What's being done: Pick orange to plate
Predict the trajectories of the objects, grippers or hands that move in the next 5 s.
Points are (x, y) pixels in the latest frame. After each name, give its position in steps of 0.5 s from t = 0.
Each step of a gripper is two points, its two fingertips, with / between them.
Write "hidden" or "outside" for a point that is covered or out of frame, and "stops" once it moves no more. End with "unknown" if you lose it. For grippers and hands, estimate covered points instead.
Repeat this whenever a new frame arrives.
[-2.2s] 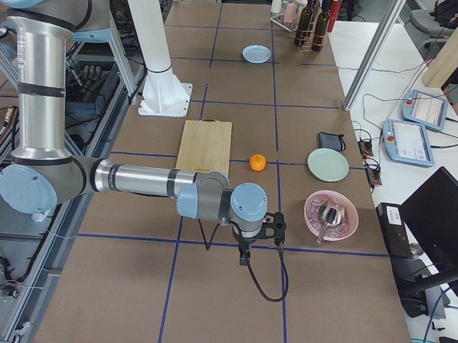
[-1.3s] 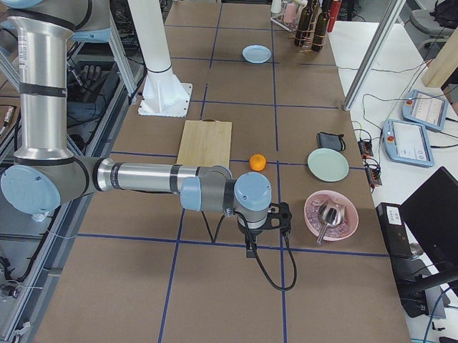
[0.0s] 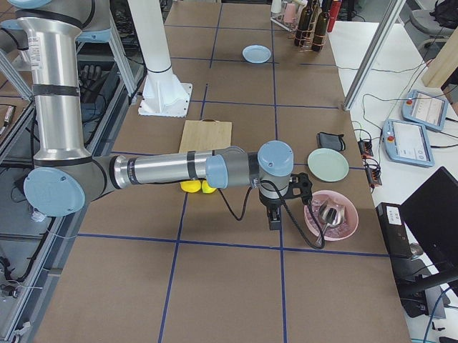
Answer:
light blue plate: (256, 54) (256, 54) (256, 54) (256, 54) (256, 54) (256, 54) (256, 54) (256, 53) (257, 55) (262, 65) (267, 76)
robot's left gripper: outside (263, 11)/(263, 16) (256, 25)/(255, 30) (252, 36)/(251, 42) (252, 42)/(252, 48) (253, 44)/(253, 49) (253, 46)/(253, 49) (254, 48)/(254, 48) (257, 42)/(257, 42) (271, 37)/(271, 37) (267, 63)/(267, 63)
robot's right gripper: (269, 200)/(273, 225) (270, 199)/(272, 225) (270, 196)/(272, 222) (270, 195)/(272, 220) (270, 194)/(272, 219) (270, 194)/(272, 219) (270, 194)/(272, 219) (270, 194)/(272, 218) (270, 192)/(272, 217) (269, 186)/(272, 210) (270, 165)/(271, 187)

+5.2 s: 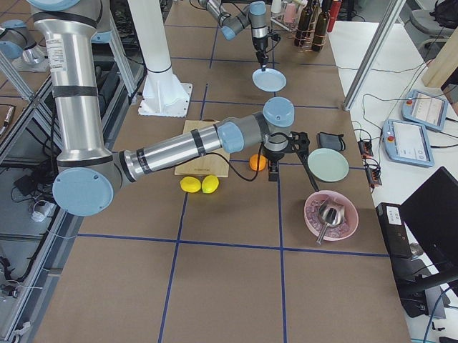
orange: (258, 162) (258, 162) (258, 162) (258, 162) (258, 162) (258, 162) (258, 162) (258, 162) (258, 162) (258, 162) (259, 145)
light blue plate: (269, 79) (260, 91) (253, 100) stops
robot's left gripper: (262, 71)/(262, 72) (250, 86)/(250, 86) (246, 91)/(246, 91) (250, 81)/(255, 84) (256, 66)/(261, 70) (258, 60)/(263, 64) (258, 60)/(263, 64) (258, 60)/(263, 63) (258, 60)/(263, 63) (258, 59)/(263, 63) (262, 53)/(266, 57)
robot's right gripper: (271, 157)/(272, 179) (273, 146)/(272, 167) (273, 142)/(272, 161) (270, 140)/(270, 157) (266, 143)/(267, 159) (259, 149)/(262, 164) (257, 153)/(259, 168) (254, 155)/(257, 169) (257, 154)/(260, 168) (257, 155)/(260, 168) (260, 147)/(262, 158)

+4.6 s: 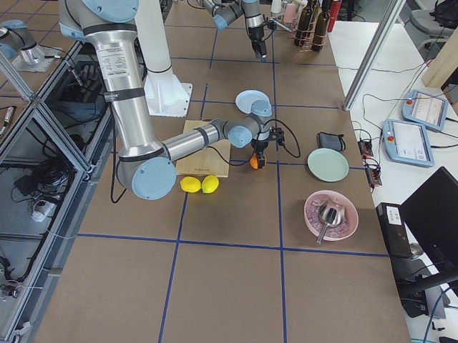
orange: (258, 161) (260, 140) (262, 119) (263, 100) (257, 100) (252, 100) stops
robot's left gripper: (258, 59)/(263, 63) (263, 51)/(267, 56) (270, 34)/(271, 41) (276, 13)/(274, 22) (277, 6)/(275, 15) (277, 6)/(274, 15) (276, 1)/(273, 10) outside outside outside outside
robot's right gripper: (257, 156)/(260, 167) (261, 142)/(263, 154) (266, 114)/(268, 125) (263, 96)/(263, 106) (254, 96)/(255, 104) (252, 96)/(253, 105) (259, 89)/(260, 100) (269, 97)/(272, 109) (276, 130)/(283, 145) (272, 176)/(280, 196) (264, 205)/(271, 229)

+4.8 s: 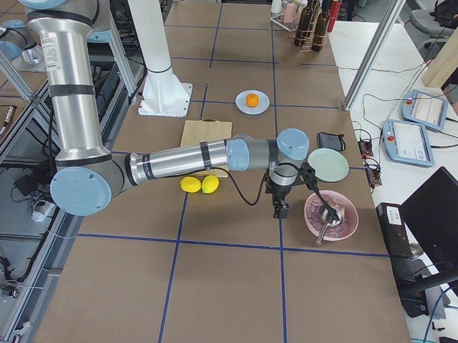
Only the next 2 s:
robot's right gripper: (268, 195)/(275, 217) (260, 213)/(265, 238) (257, 214)/(260, 240) stops

